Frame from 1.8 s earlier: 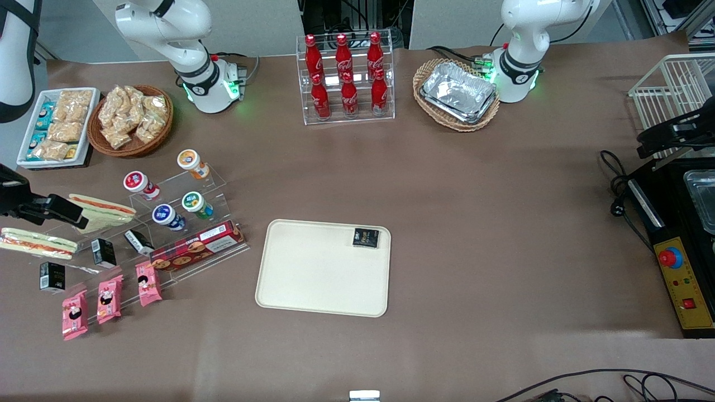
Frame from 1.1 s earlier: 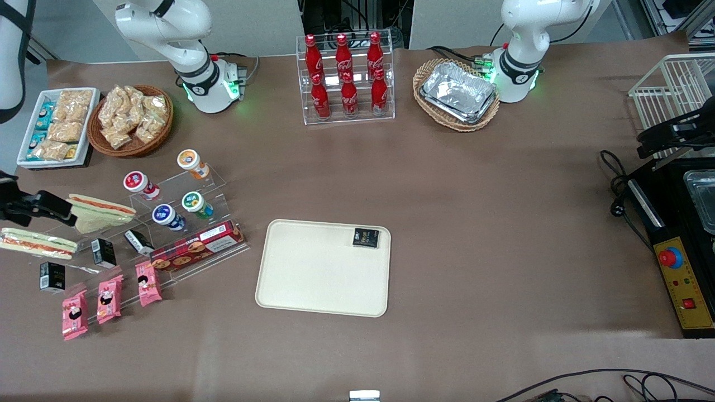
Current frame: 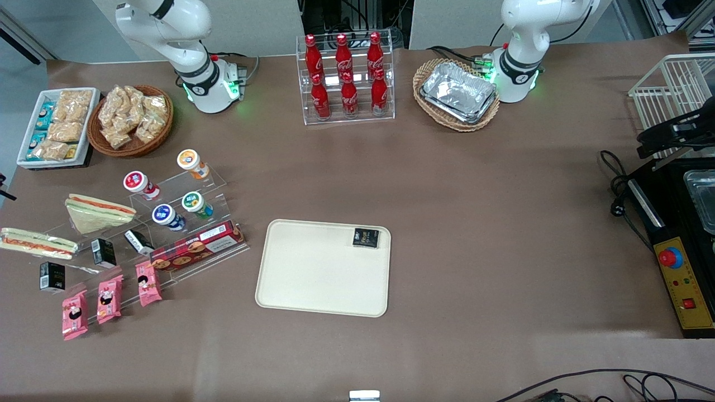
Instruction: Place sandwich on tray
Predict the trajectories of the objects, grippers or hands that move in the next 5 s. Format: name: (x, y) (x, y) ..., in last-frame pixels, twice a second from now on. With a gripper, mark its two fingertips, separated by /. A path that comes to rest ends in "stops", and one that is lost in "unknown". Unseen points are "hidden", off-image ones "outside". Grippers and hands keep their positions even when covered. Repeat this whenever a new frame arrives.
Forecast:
wrapped triangular sandwich: (38, 242) (38, 242) (38, 242) (38, 242) (38, 242) (38, 242) (34, 246) (28, 252) (25, 259) (59, 275) (145, 287)
black two-finger gripper: (16, 199)/(5, 179) (8, 223)/(8, 202) (2, 243)/(11, 221) (2, 245)/(13, 218) (2, 249)/(17, 214) (4, 251)/(23, 216) (5, 253)/(23, 223) (5, 255)/(17, 233) (6, 259)/(14, 245) (38, 276)/(47, 259) (126, 288)/(137, 271)

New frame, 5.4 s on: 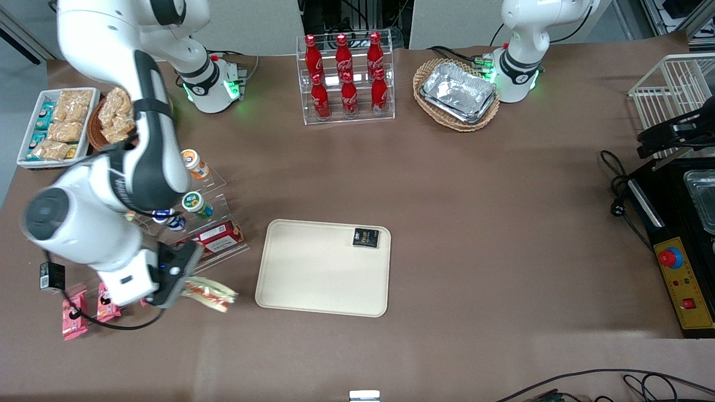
wrapped triangular sandwich: (204, 293) (263, 285) (319, 278) stops
black two-finger gripper: (185, 293)/(194, 278) (251, 288)/(259, 273) (315, 284)/(322, 269) (319, 283)/(326, 271) (316, 286)/(324, 270) (309, 281)/(320, 261) (302, 272)/(315, 249) (270, 259)/(282, 236) (173, 241)/(177, 224) (147, 244)/(145, 227) (128, 224)/(123, 210)

